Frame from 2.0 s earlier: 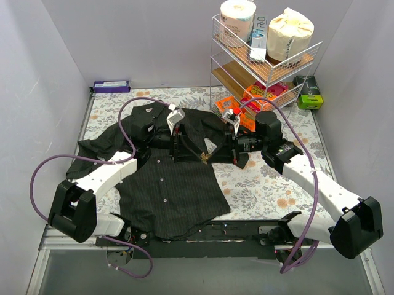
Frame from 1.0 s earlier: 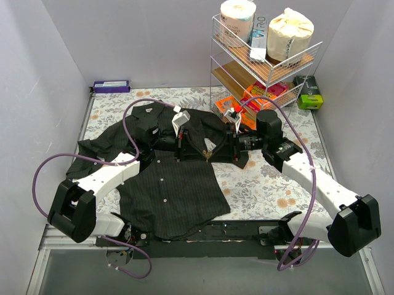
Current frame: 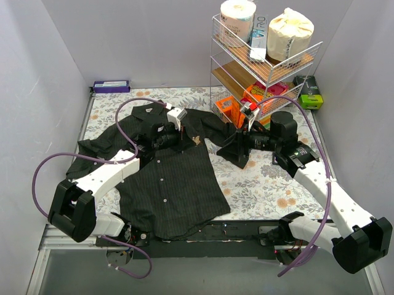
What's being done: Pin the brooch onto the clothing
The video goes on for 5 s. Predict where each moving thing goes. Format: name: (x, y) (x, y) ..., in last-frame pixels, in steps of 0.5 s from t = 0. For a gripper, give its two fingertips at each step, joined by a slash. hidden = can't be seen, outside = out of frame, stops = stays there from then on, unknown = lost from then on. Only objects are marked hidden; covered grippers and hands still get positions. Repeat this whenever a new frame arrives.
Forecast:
gold leaf brooch: (196, 140) (178, 132) (168, 132) (168, 140) (168, 145) (170, 146) (168, 146) (167, 146) (167, 147) (169, 148) (168, 145)
left gripper: (196, 141)/(195, 144) (178, 132)/(177, 135) (169, 133)/(167, 136) (167, 141)/(165, 145) (166, 146)/(164, 150) (168, 146)/(167, 149) (167, 147)/(165, 150) (165, 147)/(164, 150) (165, 147)/(164, 150) (167, 149)/(165, 151) (166, 146)/(164, 148)
right gripper: (220, 146)/(217, 154) (210, 144)/(209, 152) (199, 136)/(198, 145) (187, 142)/(190, 151) (181, 148)/(186, 158) (185, 151)/(189, 157) (182, 150)/(186, 156) (179, 150)/(183, 155) (180, 150)/(183, 155) (185, 151)/(189, 156) (185, 151)/(190, 157)

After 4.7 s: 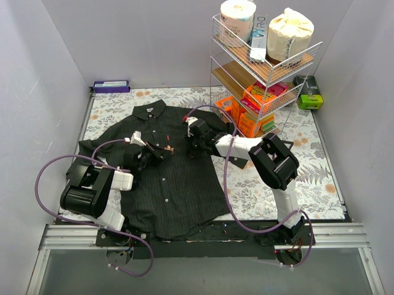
gold leaf brooch: (169, 149) (167, 141) (160, 140) (157, 140) (159, 141) (167, 148) (170, 150) (171, 152) (170, 154) stops
left gripper: (168, 149)/(166, 152) (165, 143)/(163, 146) (158, 140)/(156, 143) (155, 140)/(154, 144) (157, 142)/(155, 145) (164, 149)/(163, 152) (169, 151)/(167, 154) (171, 153)/(169, 156) (171, 155)/(169, 157) stops
right gripper: (188, 151)/(191, 156) (183, 150)/(189, 158) (177, 149)/(182, 154) (177, 148)/(182, 153) (182, 149)/(186, 154) (185, 153)/(189, 158) stops

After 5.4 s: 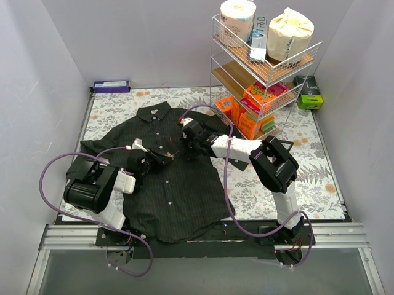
left gripper: (171, 156)/(169, 159) (171, 157)/(169, 159) (171, 158)/(169, 161) (171, 158)/(169, 161) (171, 158)/(169, 160) (171, 157)/(169, 160) (171, 157)/(169, 160) (172, 157)/(170, 159) (173, 156)/(171, 159) (176, 157)/(174, 160) (178, 158)/(176, 161)
right gripper: (186, 154)/(190, 159) (186, 154)/(190, 159) (184, 151)/(189, 159) (180, 149)/(187, 157) (179, 150)/(186, 158) (180, 153)/(186, 159) (183, 155)/(187, 159) (183, 155)/(187, 159) (183, 155)/(187, 159) (187, 151)/(191, 156) (192, 146)/(196, 152)

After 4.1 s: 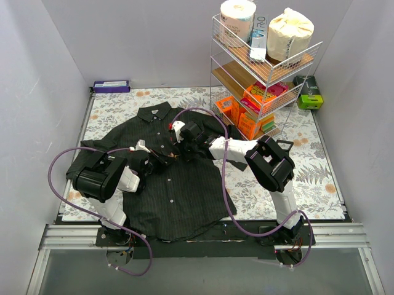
gold leaf brooch: (172, 155) (175, 156) (178, 157) (179, 158) (179, 158) (179, 158) (179, 158) (179, 157) (181, 158) (183, 156) (184, 155)
left gripper: (174, 156)/(172, 159) (176, 157)/(174, 160) (179, 158)/(177, 161) (180, 159)/(179, 162) (180, 159)/(179, 162) (180, 159)/(179, 162) (181, 159)/(179, 162) (181, 158)/(180, 161) (183, 159)/(182, 162) (185, 157)/(183, 160) (186, 156)/(185, 159)
right gripper: (183, 155)/(187, 159) (188, 150)/(192, 155) (192, 145)/(197, 152) (194, 143)/(199, 151) (192, 147)/(197, 154) (190, 150)/(195, 157) (189, 153)/(194, 159) (188, 154)/(192, 159) (191, 157)/(194, 160) stops

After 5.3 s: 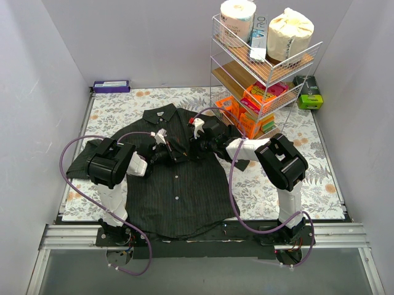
gold leaf brooch: (185, 154) (185, 153) (186, 153) (186, 152) (186, 152) (185, 152) (185, 153) (184, 155) (184, 157) (182, 159) (180, 161)
left gripper: (187, 155)/(186, 158) (188, 154)/(186, 157) (188, 153)/(187, 156) (188, 153)/(187, 156) (188, 153)/(187, 156) (188, 153)/(187, 156) (188, 154)/(186, 157) (187, 156)/(186, 159) (187, 158)/(185, 161) (185, 158)/(183, 162) (182, 158)/(179, 165)

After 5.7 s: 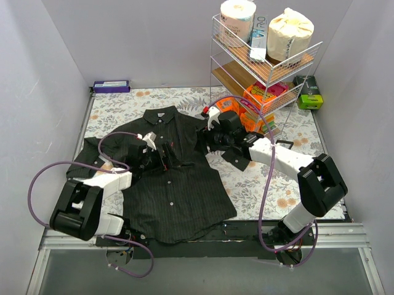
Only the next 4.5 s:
gold leaf brooch: (175, 163) (176, 163) (179, 160) (185, 156) (188, 154) (187, 154) (186, 151) stops
left gripper: (176, 157)/(174, 168) (150, 140)/(153, 151) (131, 128)/(139, 140) (128, 127)/(137, 141) (130, 124)/(139, 137) (134, 118)/(143, 130) (134, 117)/(144, 128) (139, 108)/(147, 119) (142, 107)/(145, 120) (141, 118)/(135, 132)
right gripper: (196, 146)/(204, 154) (198, 150)/(204, 158) (203, 149)/(207, 156) (209, 144)/(213, 150) (208, 138)/(211, 145) (200, 129)/(204, 136) (204, 129)/(207, 136) (202, 124)/(205, 132) (199, 128)/(203, 138) (198, 143)/(203, 154)

